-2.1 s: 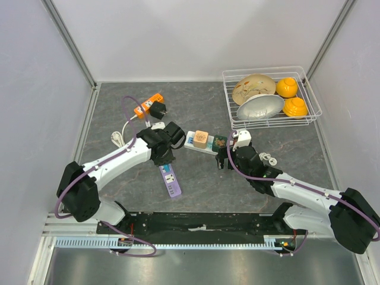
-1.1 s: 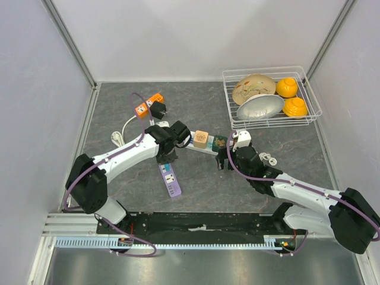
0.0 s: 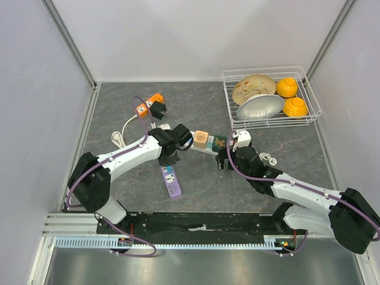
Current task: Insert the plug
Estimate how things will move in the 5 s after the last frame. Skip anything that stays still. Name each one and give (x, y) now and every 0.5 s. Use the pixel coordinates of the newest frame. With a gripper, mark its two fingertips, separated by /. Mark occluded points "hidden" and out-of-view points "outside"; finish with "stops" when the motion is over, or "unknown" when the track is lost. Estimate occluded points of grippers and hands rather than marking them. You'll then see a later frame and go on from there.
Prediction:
purple power strip: (170, 179) (170, 179) (170, 179) (169, 180) (169, 180) (181, 175) (207, 163) stops
blue plug adapter: (167, 164) (167, 164) (167, 164) hidden hidden hidden (200, 149) stops
robot's left gripper: (168, 165)/(168, 165) (168, 165)/(168, 165) (163, 160)/(182, 154) (126, 142)/(145, 131) (114, 145)/(132, 134) (111, 144)/(129, 133) (115, 143)/(133, 132) (127, 120)/(145, 112) (125, 114)/(136, 108) (123, 120)/(131, 115) (129, 125)/(134, 122)
robot's right gripper: (217, 156)/(234, 152) (217, 157)/(234, 152) (215, 160)/(232, 154) (179, 176)/(195, 165) (165, 190)/(182, 179) (188, 182)/(196, 175) (213, 172)/(225, 162) (208, 170)/(222, 156) stops

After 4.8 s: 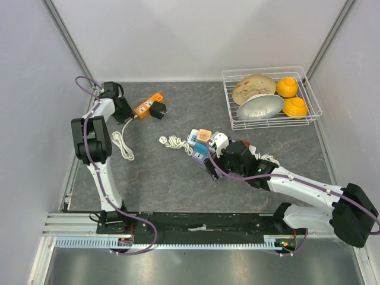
orange power strip: (148, 105) (150, 106) (153, 114) (153, 118) (153, 118) (153, 118) (153, 118) (153, 118) (153, 118) hidden (153, 118)
black cube plug adapter: (158, 110) (159, 110) (162, 110) (164, 110) (164, 110) (164, 110) (164, 110) (165, 111) (175, 113) (190, 121) (199, 129)
robot's left gripper: (126, 123)/(133, 119) (134, 130)/(139, 128) (148, 139)/(148, 139) (156, 172)/(158, 172) (152, 126)/(168, 121) (157, 106)/(172, 103) (158, 111)/(169, 109) (158, 109)/(169, 107) (163, 109)/(174, 107) (178, 120)/(189, 121) (186, 127)/(198, 130)
robot's right gripper: (206, 169)/(220, 155) (207, 170)/(221, 157) (208, 170)/(223, 157) (210, 169)/(225, 155) (211, 169)/(226, 156) (211, 170)/(226, 158) (211, 171)/(226, 159) (210, 170)/(225, 158) (206, 164)/(222, 153) (201, 150)/(217, 142) (206, 135)/(221, 135)

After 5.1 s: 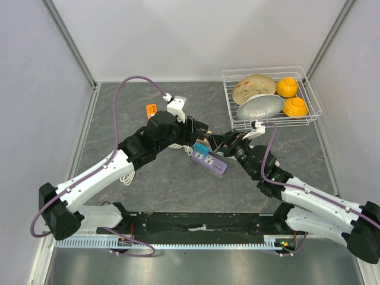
black cube plug adapter: (200, 130) (201, 133) (202, 133) (203, 134) (205, 134) (205, 133) (205, 133) (203, 133) (181, 130) (141, 125) hidden
robot's left gripper: (187, 128)/(200, 132) (189, 130)/(201, 135) (190, 130)/(202, 135) (190, 132)/(202, 137) (179, 124)/(195, 131) (186, 129)/(196, 136) (196, 133)/(202, 139) (200, 136)/(203, 140) (192, 135)/(197, 138) (139, 121)/(153, 120) (94, 129)/(109, 122)
robot's right gripper: (206, 134)/(220, 135) (203, 128)/(215, 132) (200, 127)/(210, 131) (199, 130)/(205, 132) (209, 130)/(214, 132) (209, 130)/(210, 129) (209, 131)/(208, 128) (206, 131)/(205, 129) (202, 133)/(205, 129) (177, 135)/(189, 127) (137, 166)/(149, 152)

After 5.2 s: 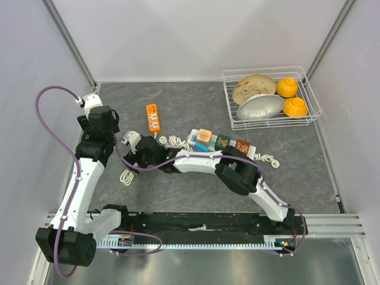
purple power strip: (209, 162) (209, 162) (210, 162) (218, 163) (224, 163) stops
blue plug adapter: (201, 148) (201, 148) (202, 149) (209, 152) (214, 155) hidden (214, 155) stops
orange power strip: (153, 118) (154, 116) (154, 120) (153, 147) (153, 160) stops
black cube plug adapter: hidden hidden (116, 124) (125, 125) (143, 130) (149, 139) (151, 146) (150, 150) (151, 152) stops
robot's left gripper: (93, 129)/(108, 123) (93, 129)/(108, 123) (101, 128)/(116, 123) (114, 125)/(128, 122) (134, 131)/(148, 131) (144, 142)/(157, 145) (143, 147)/(156, 152) (142, 150)/(155, 154) (144, 151)/(156, 155) (144, 151)/(157, 156) (147, 150)/(159, 155)
robot's right gripper: (129, 167)/(140, 152) (136, 167)/(147, 151) (163, 171)/(163, 169) (198, 191)/(198, 191) (202, 197)/(211, 182) (210, 152)/(227, 142) (217, 147)/(234, 139) stops

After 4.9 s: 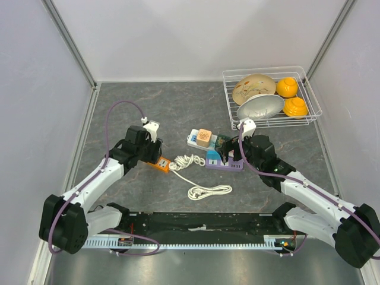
black cube plug adapter: (153, 153) (156, 148) (160, 141) (166, 136) (173, 137) (176, 136) (177, 140) (179, 144) (180, 144) (171, 143) (149, 142)
robot's left gripper: (146, 151)/(158, 156) (152, 146)/(163, 151) (151, 135)/(163, 139) (159, 134)/(169, 134) (167, 136)/(175, 135) (169, 136)/(176, 135) (165, 131)/(178, 133) (167, 140)/(180, 142) (170, 143)/(181, 143) (172, 144)/(179, 143) (134, 137)/(148, 137)
robot's right gripper: (217, 148)/(234, 140) (217, 150)/(234, 141) (208, 157)/(221, 145) (182, 157)/(193, 139) (169, 149)/(179, 130) (169, 146)/(176, 132) (171, 149)/(177, 133) (173, 155)/(178, 140) (173, 154)/(179, 139) (173, 154)/(179, 139) (164, 162)/(171, 145)

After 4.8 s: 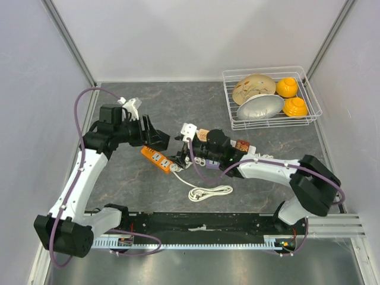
purple power strip: (224, 163) (224, 163) (227, 164) (237, 167) (242, 168) stops
orange power strip: (157, 159) (157, 159) (160, 160) (167, 160) (172, 159) (172, 159) (172, 159) (172, 159) (171, 162) (169, 165) (169, 166)
black cube plug adapter: (159, 141) (129, 146) (136, 147) (151, 150) (162, 148) (166, 149) (168, 151) (170, 151) (169, 154) (167, 158) (169, 161)
robot's left gripper: (151, 139)/(162, 138) (119, 145)/(133, 144) (126, 146)/(140, 145) (143, 149)/(156, 151) (154, 144)/(166, 148) (161, 145)/(172, 150) (162, 147)/(173, 152) (163, 147)/(174, 152) (164, 149)/(176, 153) (160, 155)/(173, 158) (161, 159)/(174, 161)
robot's right gripper: (167, 158)/(174, 139) (157, 169)/(164, 153) (168, 169)/(171, 161) (179, 170)/(183, 160) (192, 153)/(203, 138) (209, 139)/(226, 129) (212, 136)/(229, 128) (213, 135)/(230, 127) (214, 136)/(230, 128) (212, 137)/(228, 128) (211, 137)/(227, 128)

